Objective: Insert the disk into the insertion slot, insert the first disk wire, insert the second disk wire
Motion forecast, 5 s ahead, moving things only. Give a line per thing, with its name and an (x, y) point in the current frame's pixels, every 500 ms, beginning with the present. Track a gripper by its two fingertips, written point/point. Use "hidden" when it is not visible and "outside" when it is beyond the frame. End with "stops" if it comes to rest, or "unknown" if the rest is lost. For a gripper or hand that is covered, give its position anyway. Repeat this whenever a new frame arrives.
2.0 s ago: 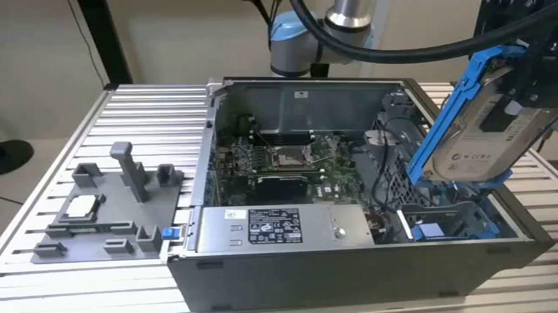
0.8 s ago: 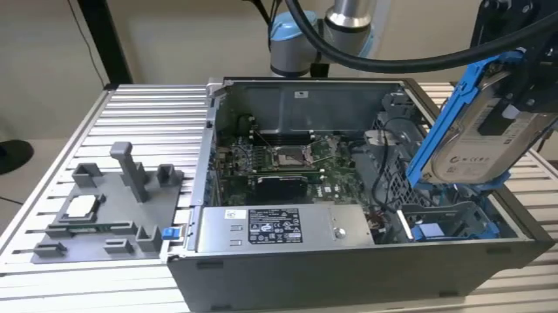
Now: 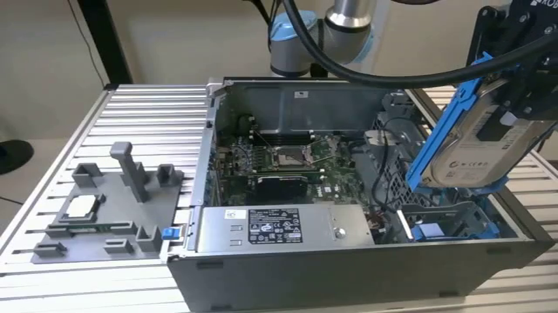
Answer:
hard disk in blue caddy: (482, 130) (482, 134) (482, 137) (481, 140) (481, 142) (480, 145) (480, 148) (479, 150) (478, 153) (477, 156) (475, 159)
gripper: (479, 130)/(479, 130) (479, 134)/(479, 134) (479, 137)/(479, 137) (479, 141)/(479, 141) (478, 144)/(478, 144) (477, 147)/(477, 147) (477, 150)/(477, 150) (477, 150)/(477, 150) (476, 151)/(476, 151) (474, 154)/(474, 154) (472, 157)/(472, 157)

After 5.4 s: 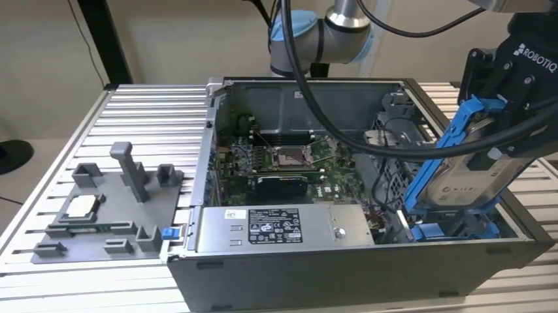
hard disk in blue caddy: (474, 161) (472, 165) (471, 168) (472, 170) (472, 171) stops
gripper: (470, 160)/(470, 160) (467, 163)/(467, 163) (465, 166)/(465, 166) stops

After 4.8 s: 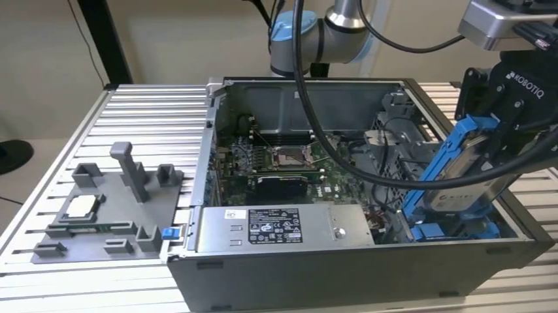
hard disk in blue caddy: (470, 174) (469, 176) (468, 177) (467, 179) (465, 182) (462, 186) (460, 190) (457, 194) (455, 197) (453, 200) (451, 202)
gripper: (465, 170)/(465, 170) (466, 169)/(466, 169) (465, 170)/(465, 170) (465, 173)/(465, 173) (464, 175)/(464, 175) (462, 177)/(462, 177) (459, 181)/(459, 181) (455, 185)/(455, 185) (454, 188)/(454, 188) (453, 188)/(453, 188) (450, 192)/(450, 192)

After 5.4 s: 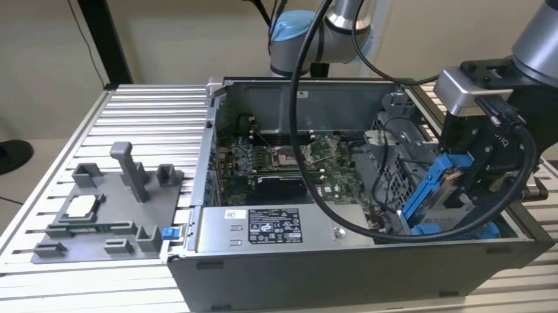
hard disk in blue caddy: (450, 204) (450, 204) (435, 226) (425, 243) stops
gripper: (448, 195)/(448, 195) (448, 196)/(448, 196) (443, 182)/(458, 206) (437, 164)/(472, 218) (440, 160)/(475, 215) (442, 156)/(479, 211) (442, 156)/(479, 210) (444, 151)/(481, 205) (444, 148)/(482, 202) (440, 147)/(475, 200) (435, 144)/(468, 196)

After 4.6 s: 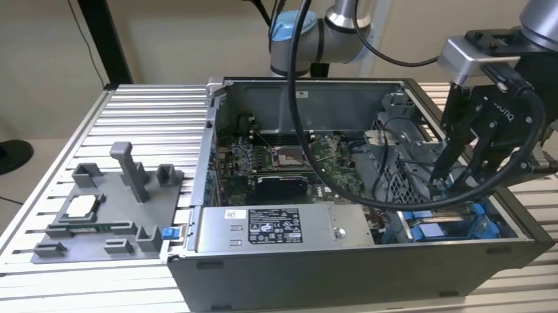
gripper: (439, 146)/(474, 199) (434, 144)/(467, 195) (433, 143)/(465, 194) (433, 143)/(466, 194) (434, 142)/(467, 193) (434, 141)/(466, 192) (434, 139)/(466, 191) (434, 139)/(465, 191) (435, 140)/(466, 192) (444, 171)/(444, 171) (444, 171)/(444, 171)

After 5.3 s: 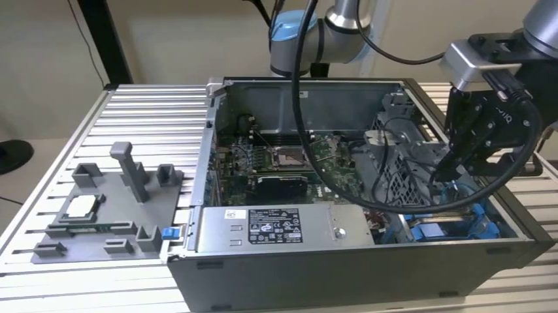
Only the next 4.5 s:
gripper: (447, 172)/(447, 172) (457, 177)/(457, 177) (460, 182)/(460, 182) (459, 189)/(459, 189) (457, 194)/(457, 194) (457, 194)/(457, 194) (457, 194)/(457, 194) (461, 194)/(461, 194) (460, 198)/(460, 198) (464, 200)/(464, 200)

